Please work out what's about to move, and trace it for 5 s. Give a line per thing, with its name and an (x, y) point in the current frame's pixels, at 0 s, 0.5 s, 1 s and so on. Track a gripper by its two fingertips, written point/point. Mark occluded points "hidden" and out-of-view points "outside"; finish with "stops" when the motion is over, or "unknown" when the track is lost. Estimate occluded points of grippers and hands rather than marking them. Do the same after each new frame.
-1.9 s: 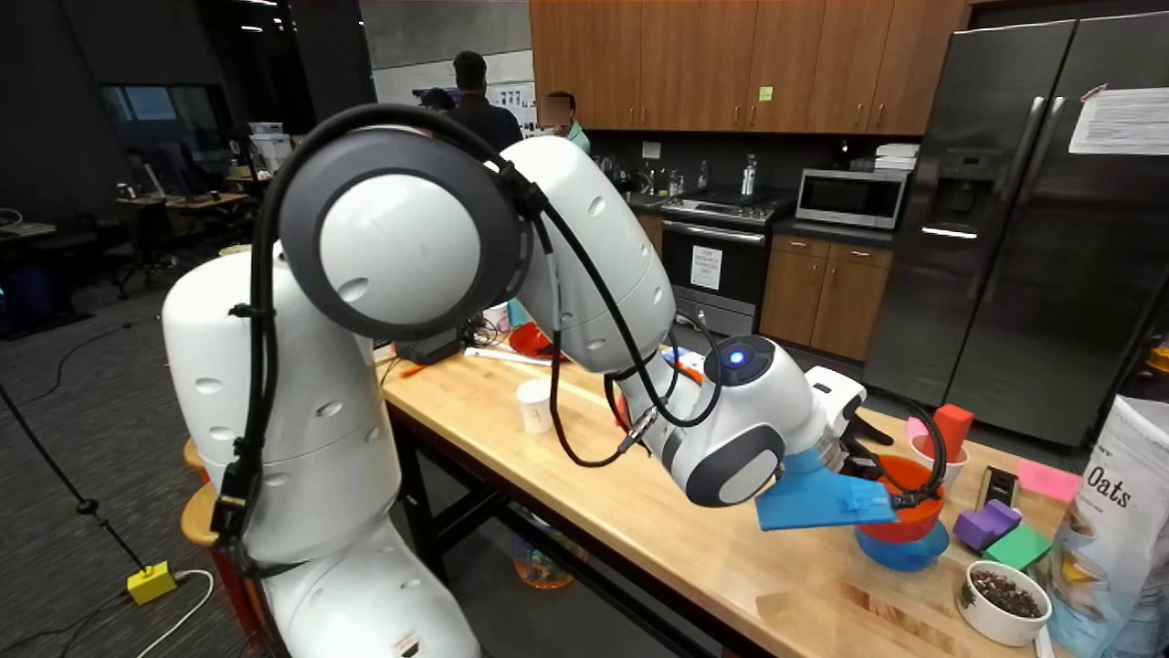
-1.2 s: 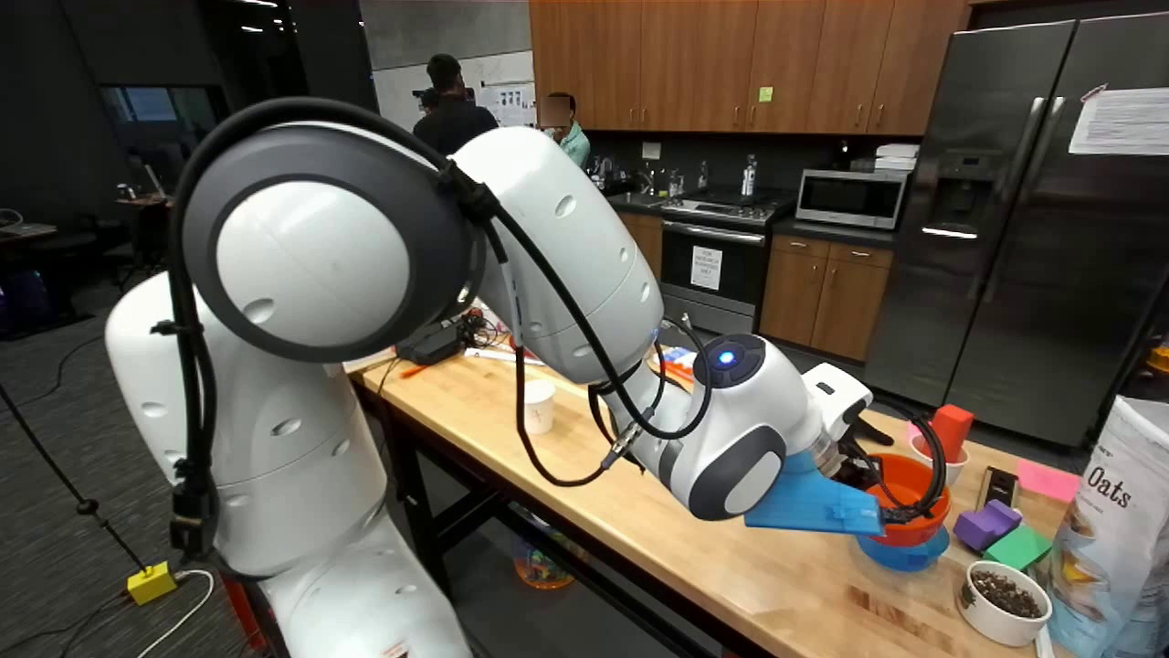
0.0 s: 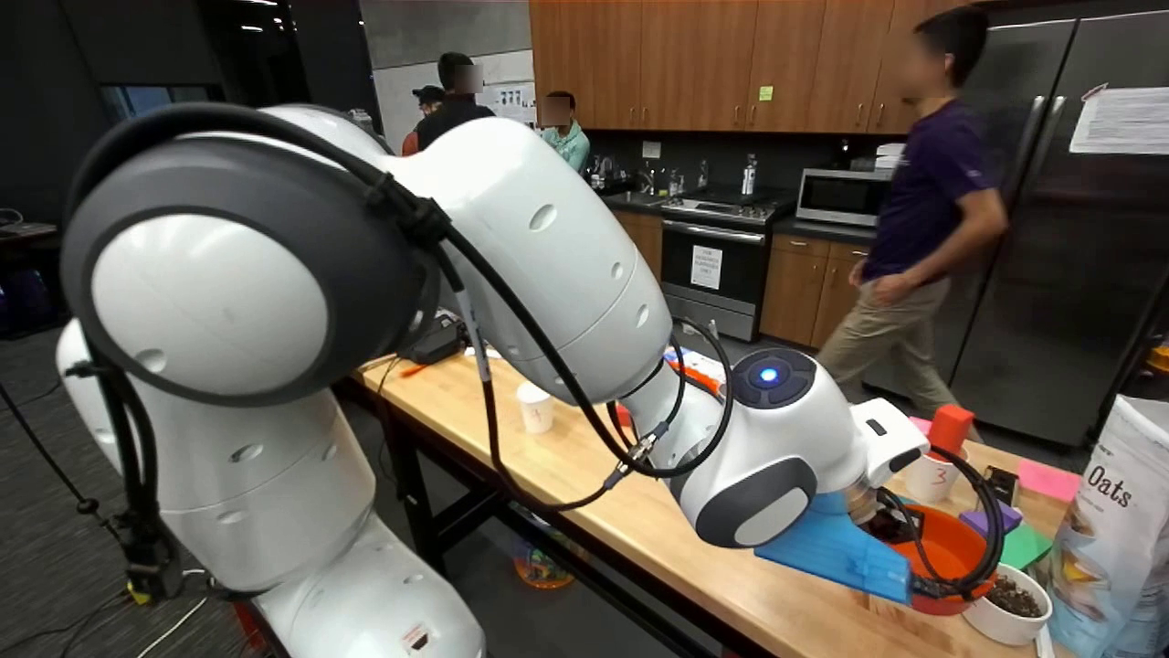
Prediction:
orange bowl: (941, 559) (975, 605) (940, 560) (871, 469) (869, 468) (884, 489) (902, 506) (925, 515) (917, 519) (921, 519) (940, 510)
gripper: (880, 543)/(874, 542) (910, 600)/(904, 597) (894, 535)/(888, 534) (818, 457)/(814, 458) (819, 481)/(815, 482) (841, 500)/(836, 500) (849, 507)/(844, 507) (887, 519)/(882, 519) (851, 504)/(846, 503) (860, 521)/(854, 520) (886, 499)/(880, 499)

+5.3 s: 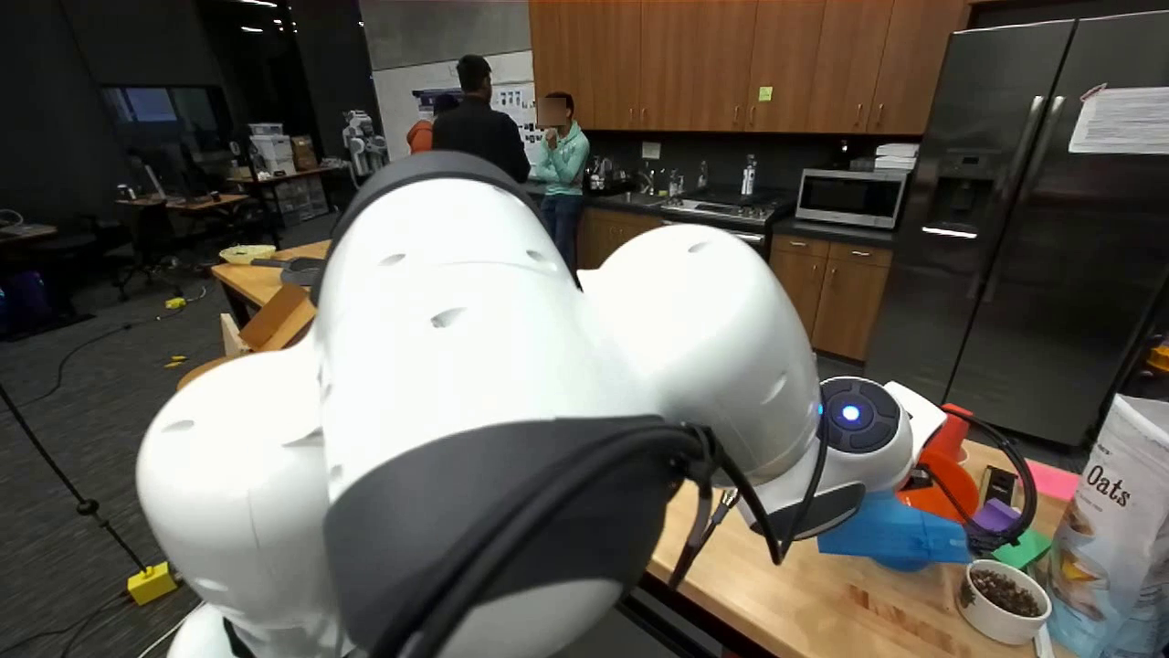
orange bowl: (933, 497) hidden hidden hidden hidden hidden (897, 511) (883, 522) (871, 530) (881, 535) (893, 539)
blue bowl: (900, 534) hidden hidden hidden hidden hidden (885, 536) (875, 538) (866, 539) (878, 543) (891, 547)
gripper: (876, 488)/(871, 488) (854, 474)/(847, 474) (871, 479)/(837, 480) (888, 479)/(824, 482) (857, 494)/(822, 492) (841, 497)/(837, 497) (850, 505)/(845, 505) (862, 516)/(833, 516) (884, 520)/(822, 519) (908, 513)/(838, 510) (936, 482)/(863, 485)

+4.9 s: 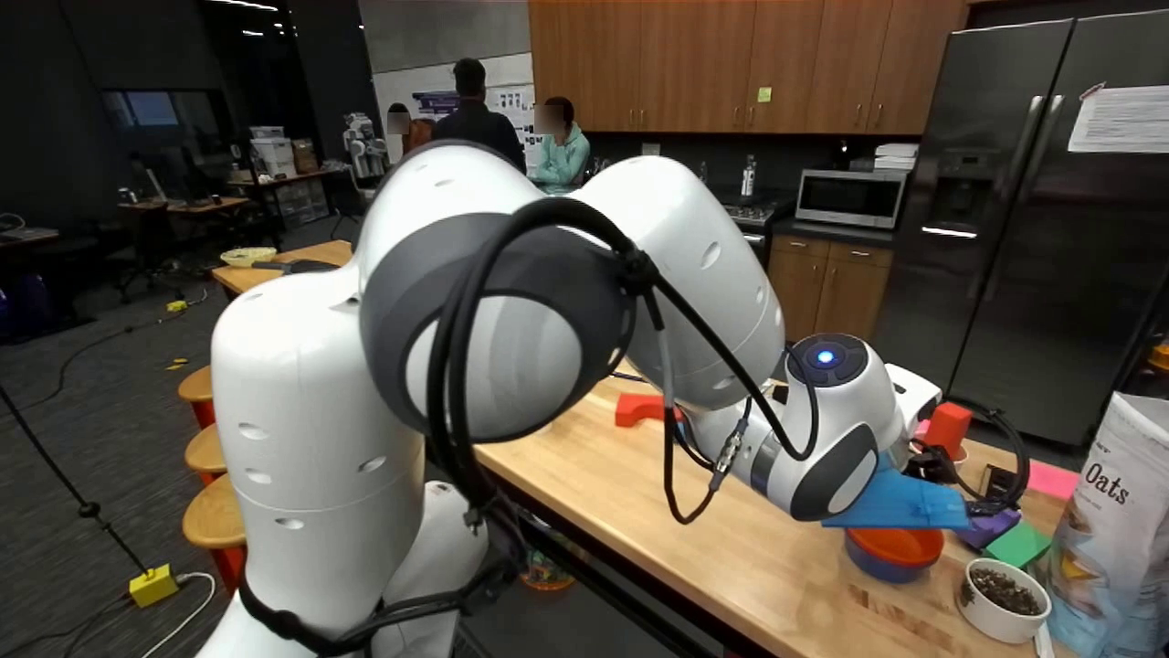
orange bowl: (893, 539) (893, 539) (893, 539) (893, 539) (893, 537) (890, 523) (874, 487) (853, 441) (827, 411) (792, 399) (731, 406)
blue bowl: (891, 547) (891, 547) (891, 547) (891, 547) (891, 547) (887, 534) (871, 496) (851, 451) (825, 420) (791, 408) (729, 415)
gripper: (931, 488)/(858, 489) (937, 487)/(863, 489) (913, 522)/(840, 517) (893, 542)/(825, 534) (866, 542)/(838, 538) (846, 513)/(841, 512) (834, 481)/(829, 481) (812, 441)/(808, 442) (794, 411)/(790, 413) (760, 406)/(756, 408) (698, 410)/(694, 411)

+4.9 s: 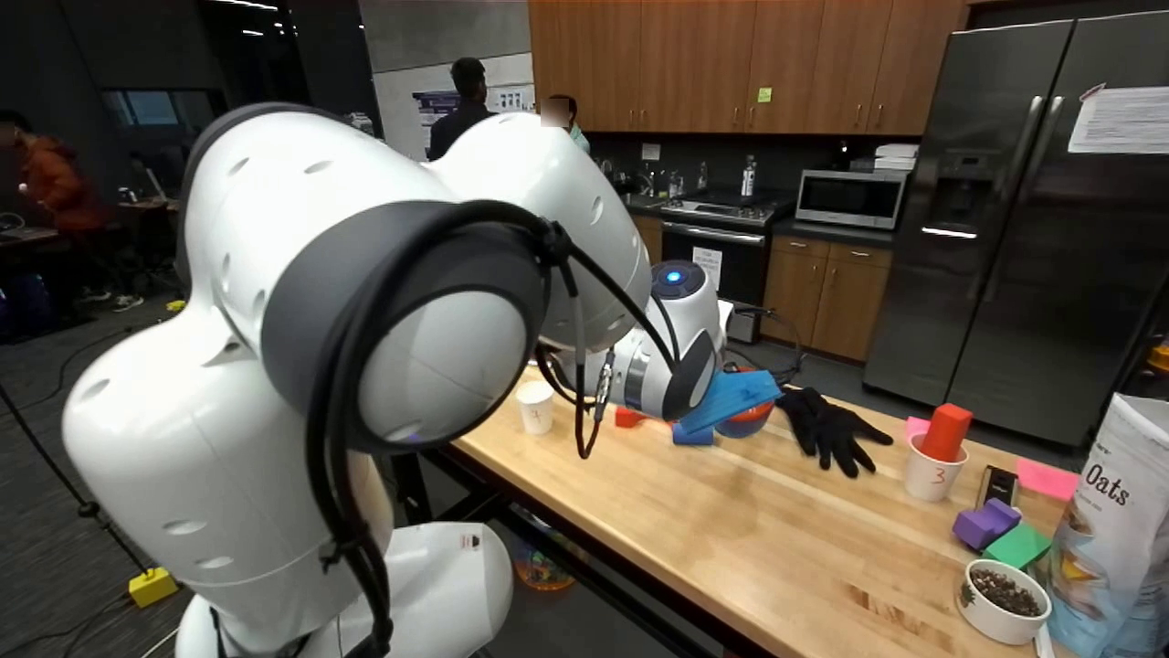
orange bowl: (740, 404) (676, 421) (654, 428) (657, 431) (667, 441) (675, 447) stops
blue bowl: (738, 413) (674, 431) (652, 446) (655, 456) (665, 458) (673, 459) stops
gripper: (709, 409)/(705, 410) (643, 428)/(639, 429) (626, 434)/(622, 435) (644, 438)/(624, 438) (667, 433)/(624, 432) (724, 432)/(675, 438) (785, 389)/(731, 409) (711, 348)/(667, 373) (614, 384)/(576, 396) (575, 451)/(539, 444) (575, 449)/(538, 442)

